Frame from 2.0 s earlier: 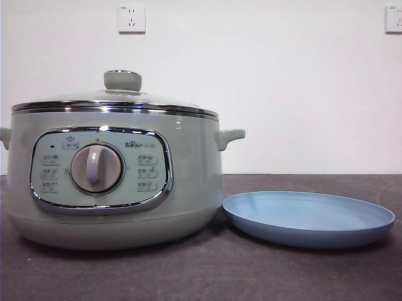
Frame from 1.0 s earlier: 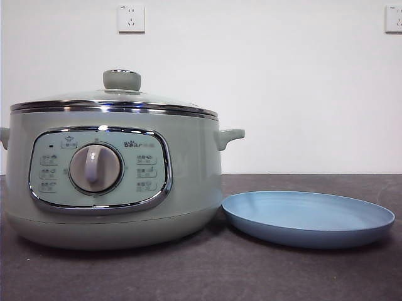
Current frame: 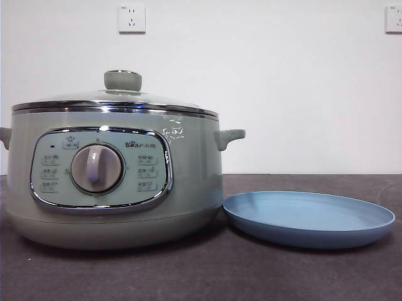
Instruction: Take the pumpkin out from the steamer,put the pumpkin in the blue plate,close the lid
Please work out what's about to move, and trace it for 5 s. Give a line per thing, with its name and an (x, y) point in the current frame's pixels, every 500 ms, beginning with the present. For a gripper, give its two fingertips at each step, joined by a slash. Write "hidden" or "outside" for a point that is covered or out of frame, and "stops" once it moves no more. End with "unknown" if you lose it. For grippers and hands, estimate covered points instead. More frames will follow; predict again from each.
glass lid with knob: (115, 100) (115, 100) (115, 100) (115, 100) (115, 100) (115, 100) (115, 100) (113, 92) (95, 22) hidden hidden
left gripper: outside outside (34, 26)/(66, 0) (83, 37)/(124, 9) (105, 76)/(149, 62) (105, 89)/(148, 81) (108, 90)/(141, 86) (106, 78)/(137, 75) outside outside outside
right gripper: outside outside (372, 0)/(378, 22) (372, 0)/(379, 23) (373, 0)/(379, 24) (373, 0)/(379, 24) (373, 0)/(379, 24) (366, 0)/(373, 21) (312, 0)/(327, 20) (202, 0)/(236, 40) (112, 66)/(168, 90)

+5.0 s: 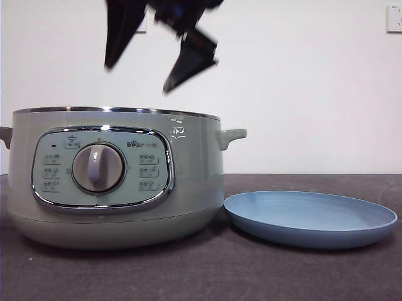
glass lid with knob: hidden hidden hidden hidden (72, 0) (72, 0) (71, 0) (72, 0) (94, 47) (118, 87) (118, 100)
orange toy pumpkin: hidden hidden hidden (345, 26) (329, 91) (313, 184) (316, 203) stops
left gripper: outside outside outside outside outside outside outside outside (98, 32)/(127, 34) (118, 66)/(147, 70) (111, 87)/(144, 85)
right gripper: (108, 68)/(165, 92) (110, 169)/(165, 178) (129, 130)/(187, 134) (254, 66)/(321, 57) (291, 102)/(359, 89) (277, 195)/(339, 180) (279, 221)/(343, 207) (282, 156)/(342, 153) (299, 57)/(360, 65) (305, 38)/(365, 48) (305, 38)/(365, 48)

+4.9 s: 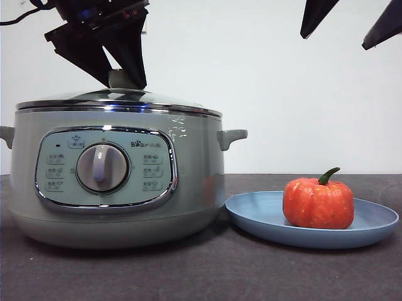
left gripper: (113, 89)/(143, 88) (104, 81)/(148, 76) outside outside outside outside outside outside outside outside outside
right gripper: (305, 38)/(365, 48) (305, 37)/(365, 47) (346, 2)/(374, 8) (381, 0)/(397, 4) (401, 0)/(394, 21) (401, 0)/(398, 30) stops

